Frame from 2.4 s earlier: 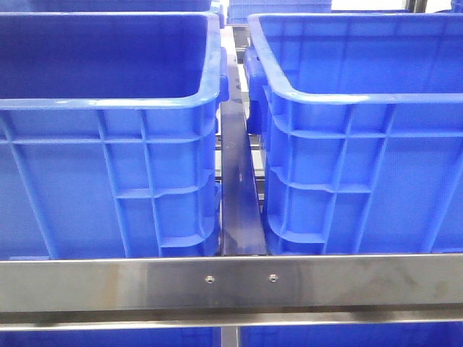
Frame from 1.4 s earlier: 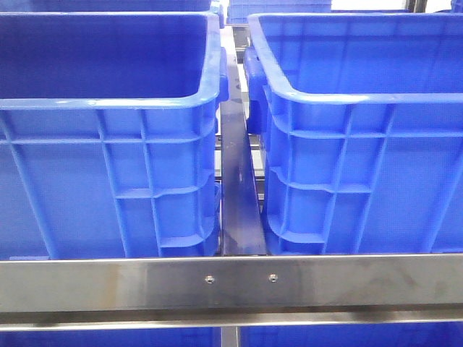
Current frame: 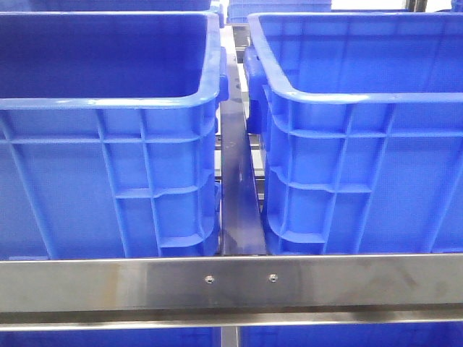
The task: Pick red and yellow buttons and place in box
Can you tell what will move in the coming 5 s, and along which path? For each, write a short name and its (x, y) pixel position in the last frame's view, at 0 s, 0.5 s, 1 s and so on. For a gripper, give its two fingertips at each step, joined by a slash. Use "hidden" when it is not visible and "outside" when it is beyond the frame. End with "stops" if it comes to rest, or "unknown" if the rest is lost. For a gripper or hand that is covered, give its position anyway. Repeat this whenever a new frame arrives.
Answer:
yellow push button: hidden hidden hidden hidden (9, 38) (45, 35) (106, 30) (130, 20) (171, 32) (171, 32) (206, 25)
left gripper: outside (0, 105)/(4, 103) (0, 126)/(8, 125) (0, 123)/(4, 121) (5, 79)/(14, 73) (50, 48)/(65, 38) (112, 38)/(125, 25) (137, 18)/(150, 7) (177, 30)/(189, 16) (177, 30)/(190, 16) (169, 30)/(182, 14)

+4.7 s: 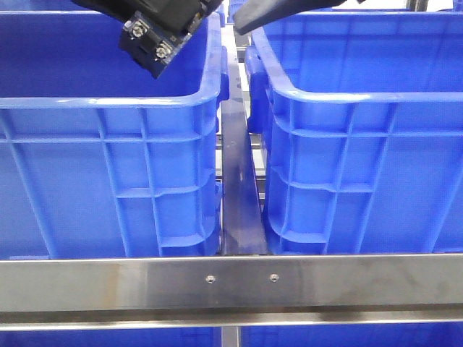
yellow push button: (171, 32) (230, 20) (290, 8) (364, 23) (379, 62) hidden hidden hidden hidden hidden hidden
left gripper: (177, 30)/(190, 16) (163, 29)/(178, 13) (149, 28)/(165, 10) (135, 34)/(154, 8) (131, 20)/(146, 3) (131, 6)/(141, 0) (130, 4)/(137, 0) outside outside outside outside
right gripper: (235, 0)/(237, 29) outside outside (390, 12)/(414, 23) (370, 43)/(391, 53) (353, 69)/(384, 80) (360, 69)/(395, 80) (405, 33)/(413, 37) outside outside outside

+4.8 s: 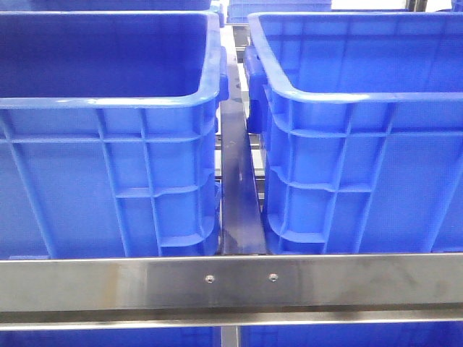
red push button: hidden hidden hidden hidden hidden (94, 79) (147, 31) (191, 2) (222, 3) (229, 3) (243, 2)
left gripper: outside (16, 69)/(72, 65) (37, 96)/(89, 93) (54, 127)/(98, 123) (61, 126)/(88, 124) (61, 101)/(91, 98) outside outside outside outside outside

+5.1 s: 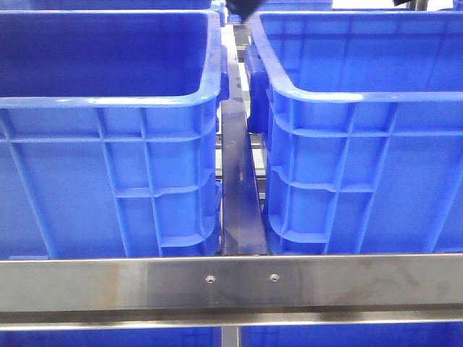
red push button: (246, 2) (342, 26) (373, 68) hidden hidden hidden hidden hidden hidden hidden hidden
right gripper: outside (375, 20)/(396, 40) (371, 51)/(392, 68) (370, 72)/(398, 91) (373, 75)/(413, 98) outside outside outside outside outside outside

